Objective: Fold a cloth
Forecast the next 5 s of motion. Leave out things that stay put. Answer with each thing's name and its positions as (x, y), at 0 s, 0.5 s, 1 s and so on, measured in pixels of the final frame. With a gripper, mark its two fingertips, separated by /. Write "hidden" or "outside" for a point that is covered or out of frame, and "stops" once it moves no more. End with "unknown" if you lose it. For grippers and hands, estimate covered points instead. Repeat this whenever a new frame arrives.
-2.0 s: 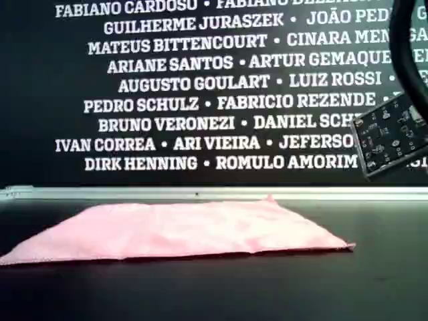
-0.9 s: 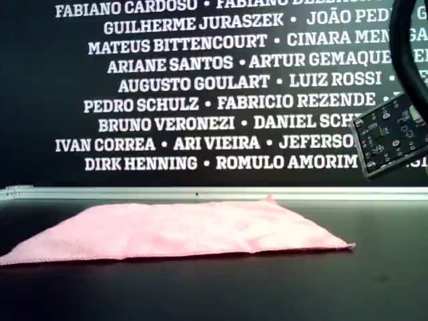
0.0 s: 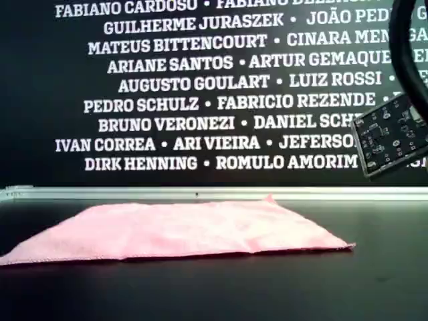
left gripper: outside outside outside outside (0, 254)/(23, 237) (5, 261)/(33, 233) (9, 255)/(39, 231) (15, 254)/(37, 235) (20, 253)/(36, 238) (23, 253)/(34, 241) (24, 253)/(32, 243)
right gripper: outside outside (405, 206)/(392, 163) (389, 231)/(372, 194) (377, 255)/(356, 223) (348, 259)/(328, 227) (336, 247)/(318, 219) (334, 247)/(320, 224) (331, 246)/(322, 228) (330, 246)/(324, 232) (330, 246)/(325, 233)

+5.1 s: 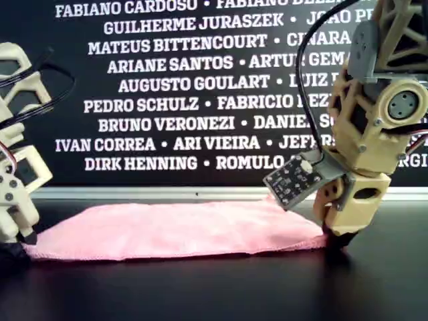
pink cloth: (181, 230) (187, 230) (185, 231) (171, 226) (165, 207) (169, 211) (176, 211) (182, 210) (186, 210) (185, 211) (180, 207)
left gripper: (25, 253)/(32, 243) (11, 233)/(20, 224) outside outside (10, 183)/(15, 170) (52, 181)/(60, 173) (87, 186)/(93, 179) (95, 196)/(102, 190) (100, 202)/(107, 195) (97, 201)/(105, 188) (89, 176)/(101, 159)
right gripper: (330, 246)/(325, 233) (336, 249)/(332, 233) (342, 253)/(336, 237) (316, 234)/(311, 221) (297, 185)/(293, 177) (284, 172)/(280, 164) (285, 182)/(281, 176) (295, 188)/(291, 182) (302, 196)/(298, 190) (304, 202)/(296, 194) (302, 175)/(290, 164)

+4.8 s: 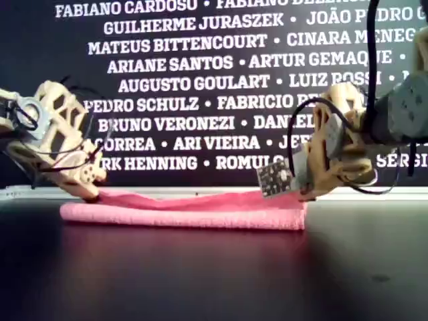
pink cloth: (185, 211) (173, 202) (173, 208) (174, 214) stops
left gripper: (92, 201)/(104, 182) (84, 140)/(96, 126) outside outside outside outside outside outside outside (26, 223)/(52, 196) (62, 224)/(78, 196)
right gripper: (303, 201)/(292, 191) (300, 135)/(286, 124) outside outside outside (383, 132)/(368, 98) (368, 155)/(354, 123) (351, 184)/(338, 155) (293, 214)/(280, 183) (273, 236)/(263, 206) (272, 233)/(264, 204)

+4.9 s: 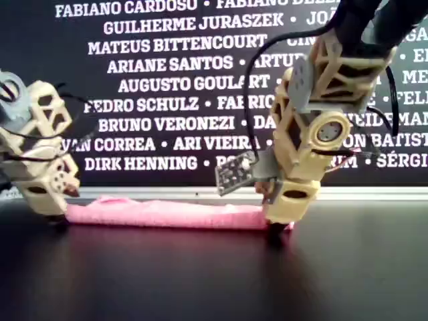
pink cloth: (174, 215) (175, 214) (176, 214) (177, 214) (177, 214) (177, 217) (176, 223) (174, 228) (173, 233) stops
left gripper: (62, 224)/(78, 196) (65, 223)/(80, 198) (69, 222)/(83, 201) (71, 221)/(80, 208) (69, 221)/(78, 208) (51, 227)/(60, 214) (37, 234)/(47, 219) (23, 241)/(34, 224) (11, 246)/(23, 227) outside outside
right gripper: (272, 233)/(263, 204) (272, 233)/(265, 206) (273, 233)/(266, 208) (273, 233)/(269, 215) (274, 233)/(270, 215) (291, 219)/(286, 206) (302, 224)/(297, 209) (313, 229)/(308, 213) (325, 224)/(320, 207) (340, 178)/(333, 163) (355, 133)/(346, 119)

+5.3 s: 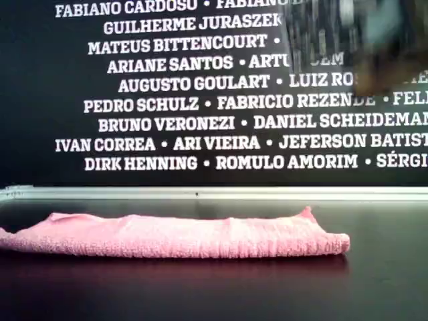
pink cloth: (176, 236) (176, 236) (176, 236) (176, 236) (175, 236) (175, 236) (173, 234) (162, 224) (139, 221) (112, 224) (95, 228)
right gripper: (364, 106)/(354, 93) (362, 156)/(353, 150) (362, 233)/(344, 193) (342, 255)/(323, 223) (331, 256)/(313, 226) (329, 255)/(319, 232) (323, 232)/(317, 215) (258, 176)/(252, 164) (164, 169)/(159, 160) (76, 205)/(71, 196) (23, 232)/(19, 222)

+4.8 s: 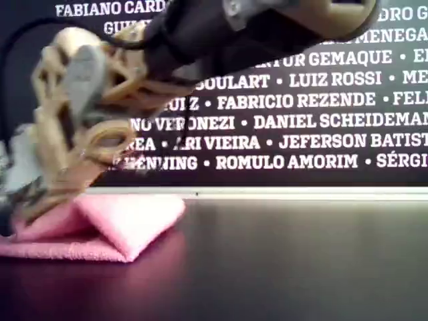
right gripper: (23, 226)/(19, 217) (24, 241)/(19, 230) (29, 215)/(17, 192) (86, 159)/(64, 132) (255, 85)/(237, 59) outside (392, 82)/(379, 42) outside outside outside outside

